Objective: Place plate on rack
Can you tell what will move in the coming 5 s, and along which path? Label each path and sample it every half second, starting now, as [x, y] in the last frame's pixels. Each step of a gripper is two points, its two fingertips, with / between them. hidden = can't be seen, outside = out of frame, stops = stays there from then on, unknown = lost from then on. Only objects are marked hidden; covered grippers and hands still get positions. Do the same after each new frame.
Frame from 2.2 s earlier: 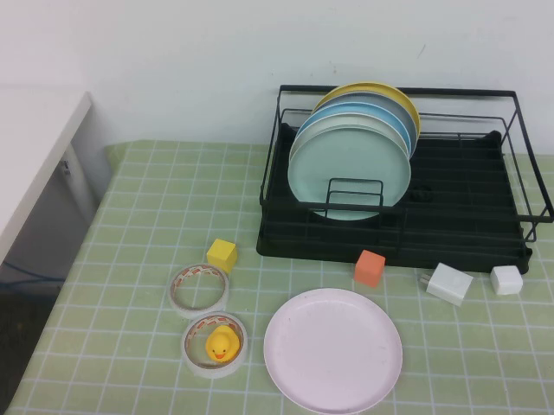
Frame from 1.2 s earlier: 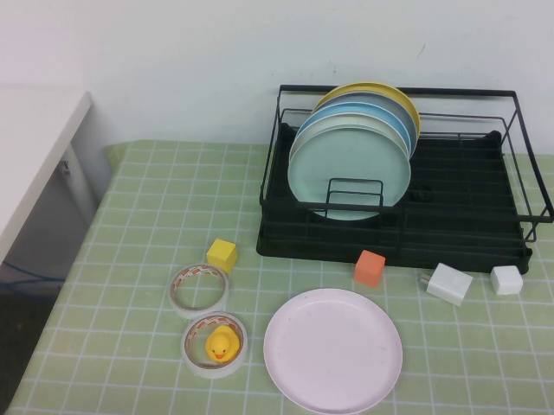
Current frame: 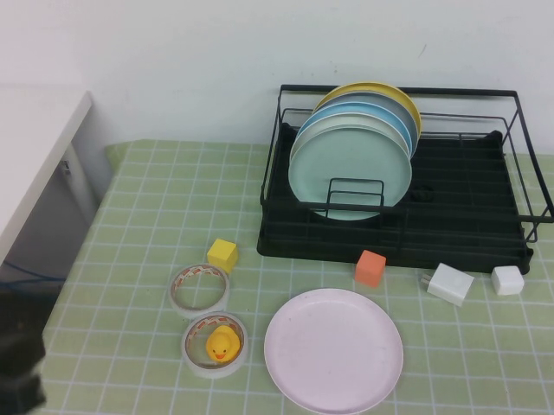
pink plate: [333, 350] [333, 350] [333, 350] [336, 351] [341, 353] [366, 356] [384, 320] [399, 284] [401, 256] [397, 229] [388, 198]
robot's left gripper: [38, 346]/[38, 346] [128, 295]/[128, 295] [232, 318]/[270, 318] [263, 324]/[296, 324] [286, 353]/[318, 355] [306, 356]/[307, 356] [329, 324]/[329, 324] [331, 266]/[331, 266] [330, 235]/[331, 235] [313, 251]/[333, 257] [233, 238]/[250, 240]
robot's right gripper: outside outside outside outside outside outside outside [503, 264]/[523, 252] [428, 292]/[436, 279] [414, 257]/[419, 250] [434, 141]/[440, 131]

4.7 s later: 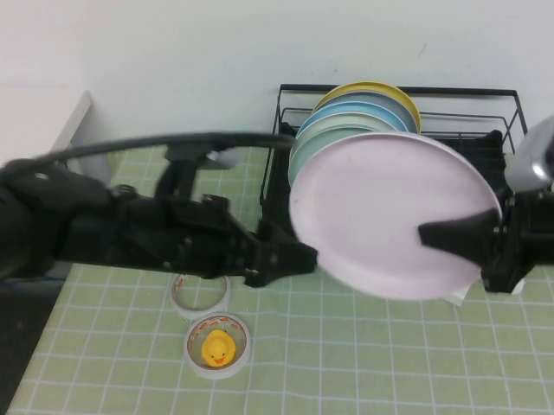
pink plate: [396, 216] [383, 187] [371, 157] [361, 137] [359, 151] [354, 176] [351, 187] stops
robot's left gripper: [288, 256]/[323, 264] [198, 277]/[199, 277] [173, 393]/[173, 393] [174, 396]/[174, 396] [170, 404]/[171, 404] outside outside outside outside stops
robot's right gripper: [420, 233]/[426, 226] [414, 73]/[420, 61] [400, 104]/[402, 95] [388, 138]/[391, 130] [384, 155]/[386, 148] [373, 159]/[382, 139] [420, 61]/[429, 49] outside outside outside outside

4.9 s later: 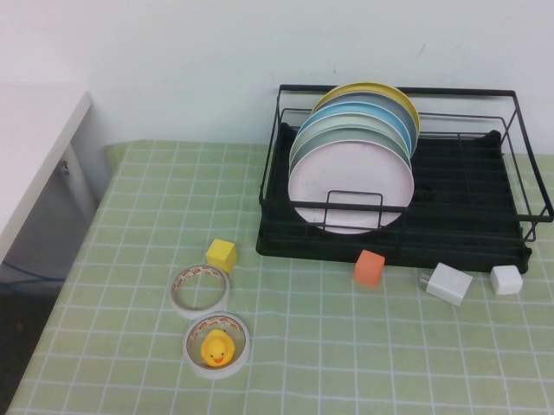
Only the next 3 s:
robot's left gripper: outside outside outside outside outside outside [4, 404]/[4, 404]

